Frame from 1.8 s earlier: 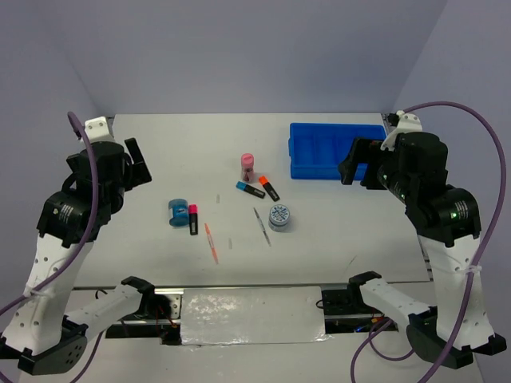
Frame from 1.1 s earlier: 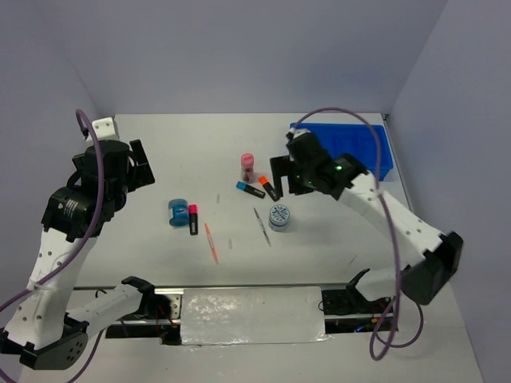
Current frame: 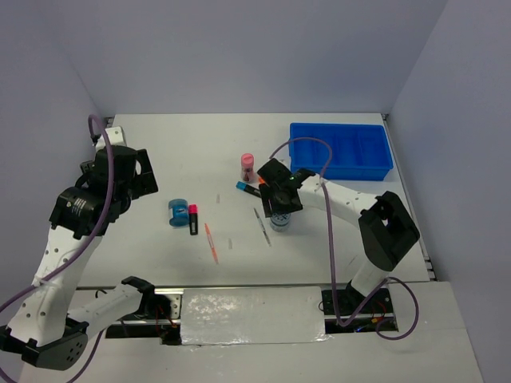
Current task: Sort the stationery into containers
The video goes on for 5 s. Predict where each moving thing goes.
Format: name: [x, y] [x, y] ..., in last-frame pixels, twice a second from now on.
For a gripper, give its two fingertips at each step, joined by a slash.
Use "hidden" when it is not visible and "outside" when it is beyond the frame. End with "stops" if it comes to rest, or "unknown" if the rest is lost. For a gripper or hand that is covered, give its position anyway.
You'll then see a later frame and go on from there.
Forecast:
blue jar with patterned lid: [279, 218] [311, 142] [307, 135] [303, 131] [304, 138] [304, 142] [303, 141] [303, 141] hidden hidden hidden
blue jar with patterned lid: [178, 212] [178, 212] [178, 212] [178, 212] [178, 212] [178, 212] [178, 212] [178, 213] [181, 200] [196, 184] [217, 184]
robot's left gripper: [114, 185]/[147, 178] [117, 186]/[150, 178] [124, 185]/[156, 179] [130, 182]/[162, 177] [132, 181]/[164, 177] [143, 190]/[173, 186] [166, 212]/[192, 208] [164, 218]/[188, 214] [166, 218]/[186, 215] [189, 184]/[206, 185] [214, 188]/[226, 195]
robot's right gripper: [271, 214]/[290, 210] [304, 135]/[325, 137] [297, 128]/[315, 130] [298, 124]/[316, 126] [300, 133]/[317, 135] [297, 117]/[321, 122] [286, 136]/[313, 137] [284, 152]/[310, 152] [276, 152]/[302, 152] [237, 152]/[257, 160] [212, 161]/[233, 167]

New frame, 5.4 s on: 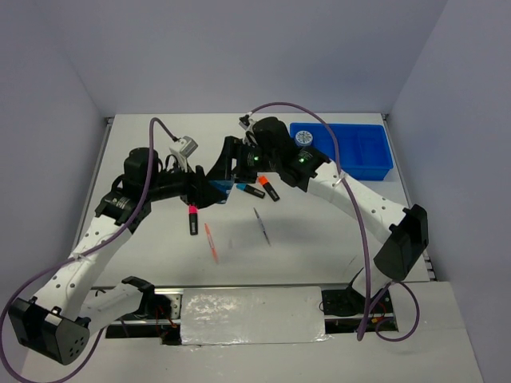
blue jar with patterned lid: [221, 188] [268, 164] [316, 141] [306, 147] [305, 155] [304, 160] [304, 160] [304, 160] [304, 160] [304, 160] hidden
clear tube with pink cap: hidden hidden [248, 168] [248, 168] [248, 168] [248, 168] [248, 168] [248, 164] [250, 155] [262, 144] [261, 157]
robot's left gripper: [214, 186]/[226, 195] [190, 175]/[213, 181] [177, 186]/[202, 188] [179, 187]/[203, 189] [180, 188]/[205, 189] [197, 184]/[220, 185] [238, 167]/[258, 173] [243, 160]/[254, 162] [245, 145]/[257, 147] [258, 129]/[270, 130] [261, 154]/[271, 153]
robot's right gripper: [208, 177]/[224, 180] [272, 138]/[290, 145] [306, 133]/[324, 138] [298, 138]/[316, 140] [297, 142]/[320, 146] [289, 141]/[313, 145] [297, 167]/[319, 170] [299, 173]/[321, 176] [294, 168]/[316, 167] [272, 149]/[292, 139] [256, 167]/[272, 153]

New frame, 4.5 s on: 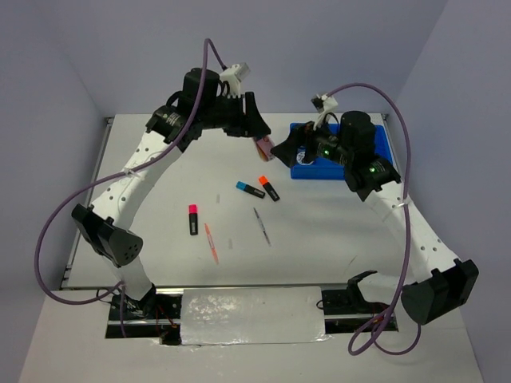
clear tube with pink cap: [262, 144] [261, 157] [261, 166] [274, 156] [311, 135] [329, 144] [327, 149] [324, 151] hidden hidden hidden
robot's left gripper: [258, 129]/[270, 130] [261, 154]/[271, 153] [262, 157]/[271, 156] [238, 144]/[258, 138] [153, 174]/[179, 164] [150, 188]/[177, 182] [151, 189]/[178, 184] [161, 209]/[186, 203] [176, 217]/[198, 211] [183, 220]/[196, 215] [184, 221]/[191, 218]
robot's right gripper: [272, 149]/[292, 139] [256, 167]/[272, 153] [254, 170]/[268, 158] [253, 168]/[261, 162] [307, 139]/[320, 140] [327, 142]/[340, 143] [319, 145]/[339, 147] [308, 136]/[331, 139] [285, 165]/[308, 164] [286, 167]/[309, 165] [281, 165]/[303, 163]

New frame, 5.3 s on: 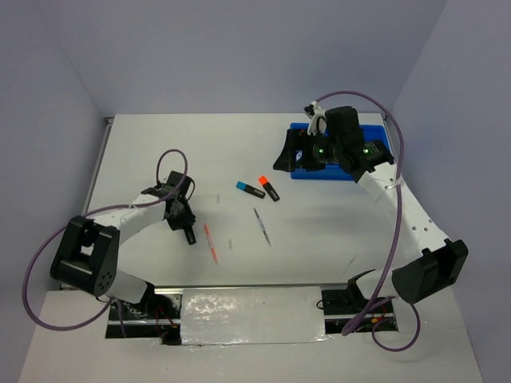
pink-capped highlighter: [188, 230] [213, 209] [223, 204] [227, 200] [267, 169] [341, 140] [351, 147] [347, 153] hidden hidden hidden
robot's left gripper: [183, 226]/[191, 223] [213, 202]/[219, 204] [226, 190]/[232, 193] [230, 189]/[235, 193] [216, 179]/[237, 188] [192, 189]/[217, 193] [192, 195]/[217, 198] [209, 193]/[235, 186] [239, 197]/[258, 184] [247, 198]/[261, 187] [246, 199]/[252, 194]
robot's right gripper: [274, 166]/[295, 165] [235, 167]/[254, 169] [226, 182]/[244, 183] [225, 187]/[232, 188] [249, 169]/[252, 170] [355, 127]/[360, 128] [346, 137]/[364, 140] [339, 129]/[366, 136] [308, 169]/[334, 174] [298, 180]/[323, 182] [295, 182]/[319, 183]

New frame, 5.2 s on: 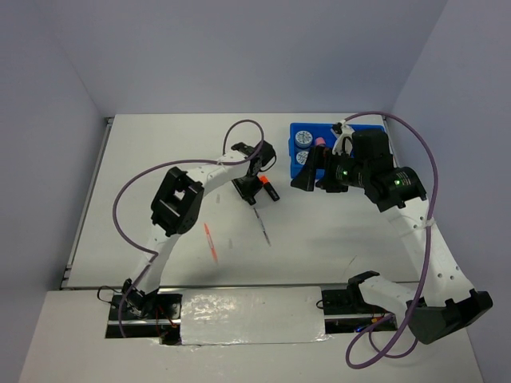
blue-capped highlighter: [245, 193] [255, 171] [270, 181] [281, 171] [330, 130] [348, 133] [352, 144] [350, 157] hidden hidden hidden
robot's left gripper: [244, 199]/[250, 195] [250, 180]/[257, 179] [266, 186]/[271, 190] [262, 188]/[268, 191] [222, 175]/[246, 181] [212, 187]/[237, 194] [223, 178]/[249, 180] [251, 186]/[275, 179] [252, 195]/[273, 188] [254, 196]/[268, 192] [254, 199]/[261, 199]
robot's right gripper: [292, 182]/[315, 184] [290, 172]/[309, 179] [271, 160]/[289, 171] [266, 171]/[268, 172] [334, 114]/[338, 116] [349, 127]/[353, 127] [349, 131]/[370, 136] [336, 131]/[359, 143] [309, 155]/[330, 166] [297, 155]/[317, 165] [306, 149]/[324, 161]

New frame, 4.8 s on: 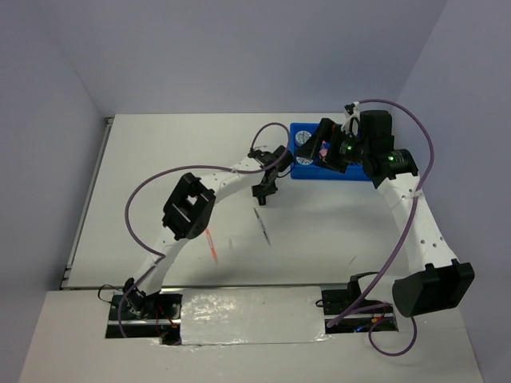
orange-capped highlighter: [261, 191] [267, 179] [276, 181] [281, 173] [330, 138] [353, 138] [343, 148] stops
thin blue pen: [262, 227] [254, 231] [245, 236] stops
robot's left gripper: [258, 196]/[264, 195] [262, 182]/[269, 184] [272, 182]/[278, 185] [257, 176]/[278, 184] [215, 180]/[239, 189] [207, 189]/[231, 196] [202, 191]/[228, 195] [194, 197]/[221, 195] [168, 195]/[195, 187] [154, 195]/[181, 187] [153, 197]/[181, 191]
robot's right gripper: [296, 153]/[316, 162] [304, 152]/[321, 165] [268, 162]/[282, 170] [274, 162]/[277, 164] [342, 121]/[346, 122] [352, 129]/[359, 130] [341, 127]/[366, 134] [287, 174]/[313, 175] [248, 233]/[273, 225] [237, 237]/[252, 230] [241, 239]/[247, 236]

